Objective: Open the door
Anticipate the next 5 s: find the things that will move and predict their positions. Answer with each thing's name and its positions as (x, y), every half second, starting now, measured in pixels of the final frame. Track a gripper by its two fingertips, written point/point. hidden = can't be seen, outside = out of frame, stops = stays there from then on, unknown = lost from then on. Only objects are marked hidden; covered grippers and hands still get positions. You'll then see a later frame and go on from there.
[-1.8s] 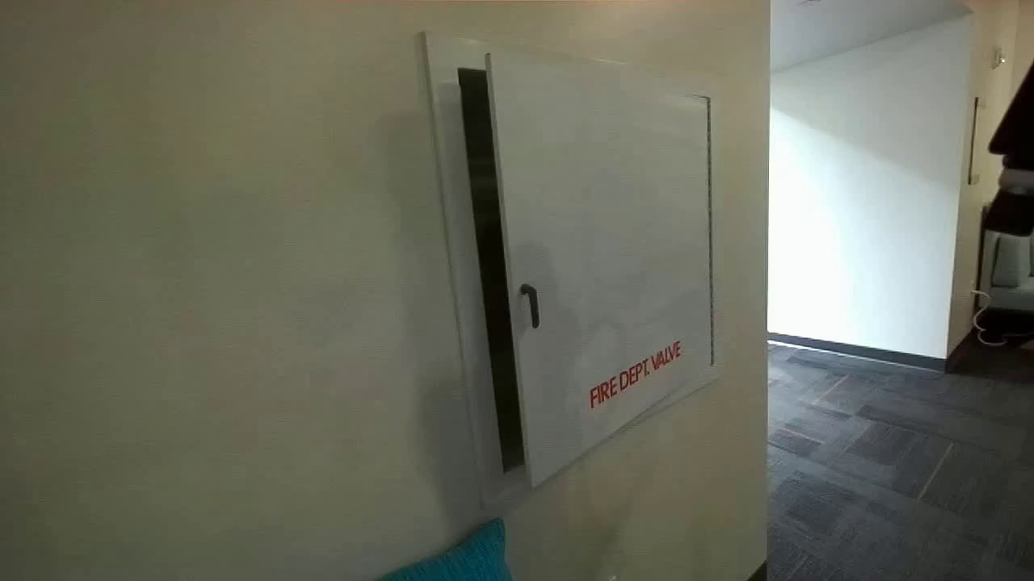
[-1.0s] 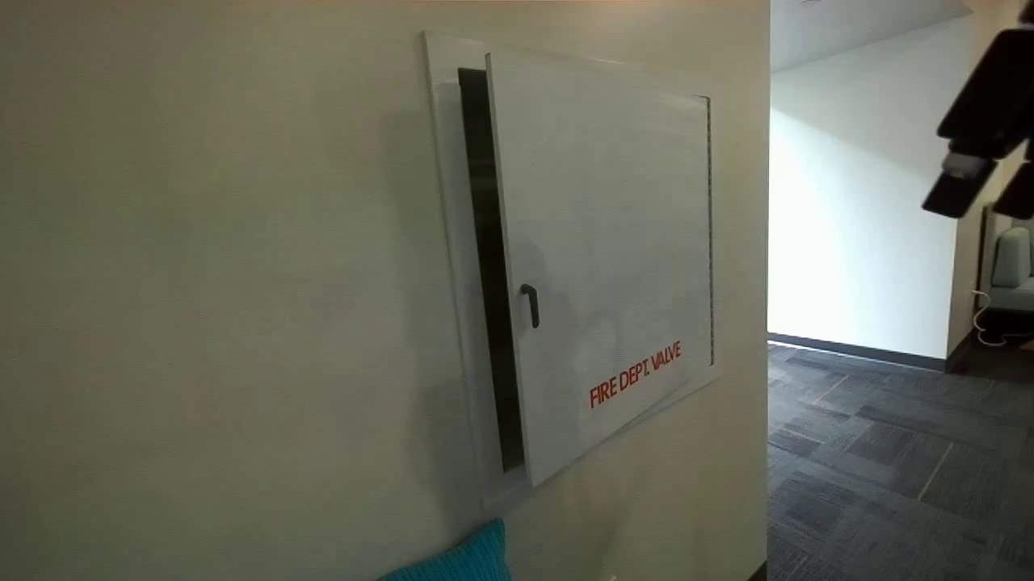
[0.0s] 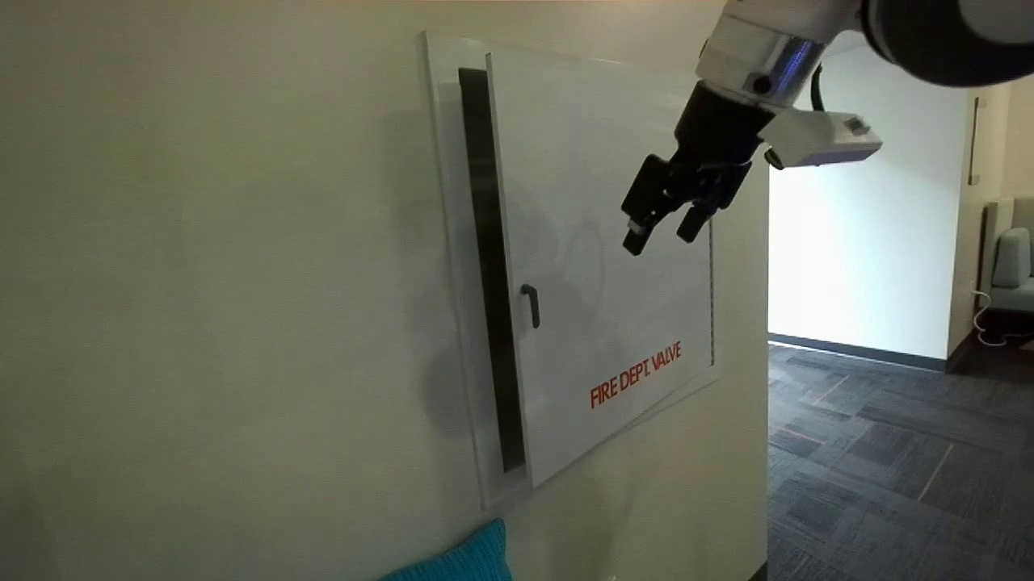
gripper: (682, 234)/(634, 244) (667, 241)/(618, 252) (634, 263)/(587, 274) (610, 273)/(561, 282) (585, 276)/(536, 282) (572, 282)/(523, 287) (568, 281)/(520, 287) (558, 287)/(523, 293) (537, 294)/(529, 295) (538, 294)/(531, 295) (559, 296)/(553, 298)

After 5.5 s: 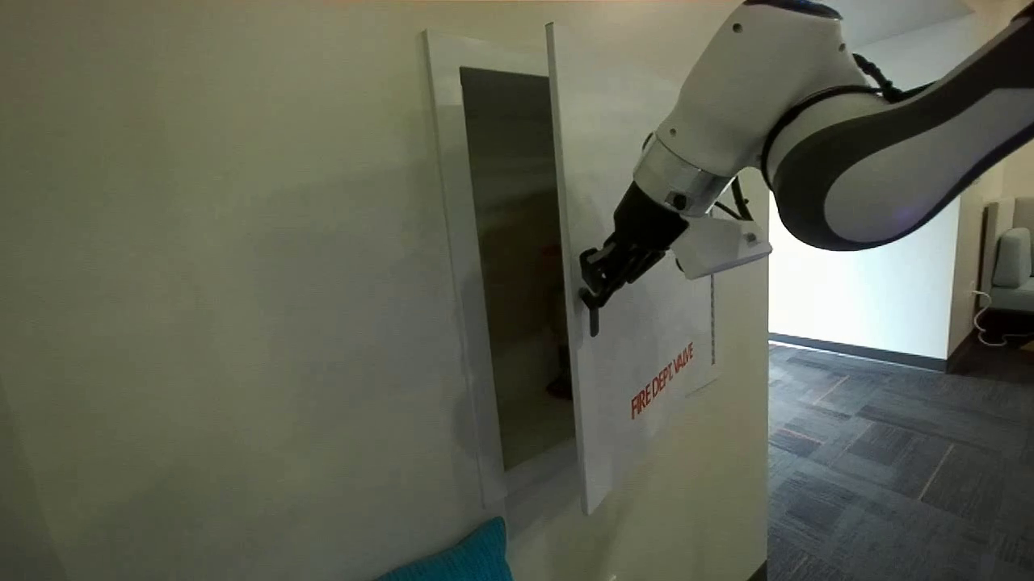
white metal cabinet door: (637, 255) (661, 257) (704, 259) (749, 262) (784, 265) (794, 265) (803, 265) stops
gripper: (594, 299)/(588, 301) (642, 301)/(637, 303) (708, 303)/(704, 305) (785, 305)/(784, 307) (864, 305)/(868, 305) (898, 305)/(903, 304) (874, 248)/(885, 240) (912, 196)/(942, 167) (984, 169)/(1026, 132) (1022, 148)/outside (997, 162)/(993, 127)

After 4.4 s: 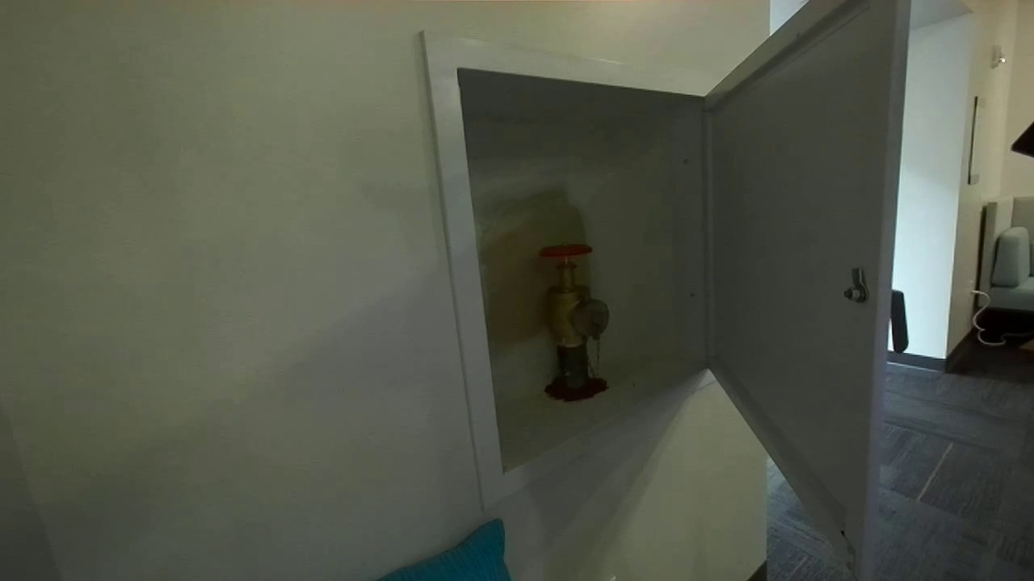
white metal cabinet door: (808, 265) (808, 265) (808, 265) (808, 265) (808, 265) (808, 265) (808, 265) (808, 265) (809, 265) (826, 265) (853, 266)
gripper: (1019, 151)/outside (1009, 155)/(1013, 115) (916, 190)/(882, 183) (822, 197)/(767, 222) (807, 159)/(746, 212) (779, 143)/(729, 215) (748, 163)/(724, 204) (762, 172)/(761, 173) (803, 169)/(803, 170) (847, 178)/(847, 178) (905, 174)/(905, 175)

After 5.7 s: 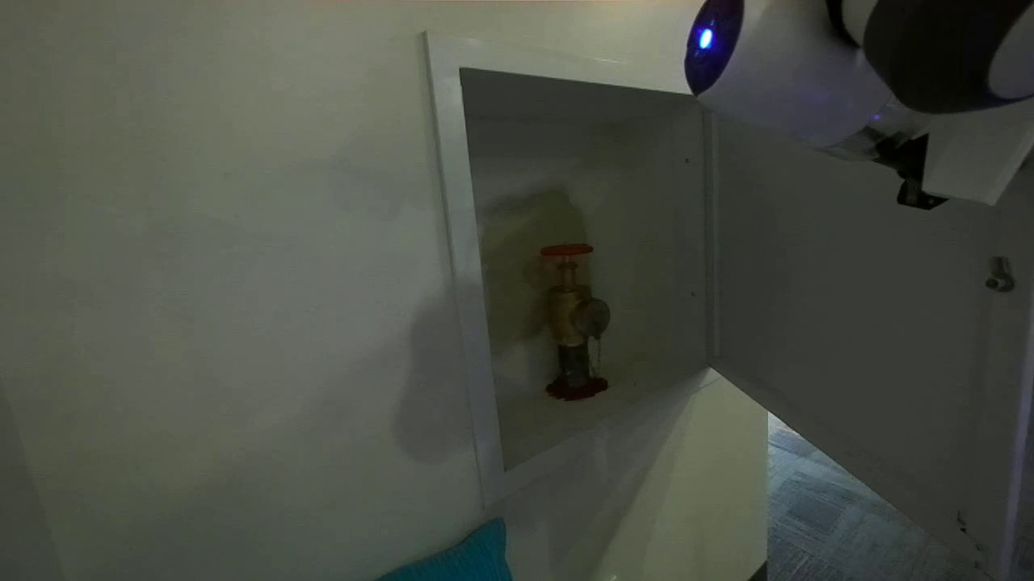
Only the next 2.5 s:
white metal cabinet door: (889, 266) (911, 260) (921, 254) stops
gripper: (1004, 167)/(1004, 168) outside outside outside outside (987, 234)/(986, 234)

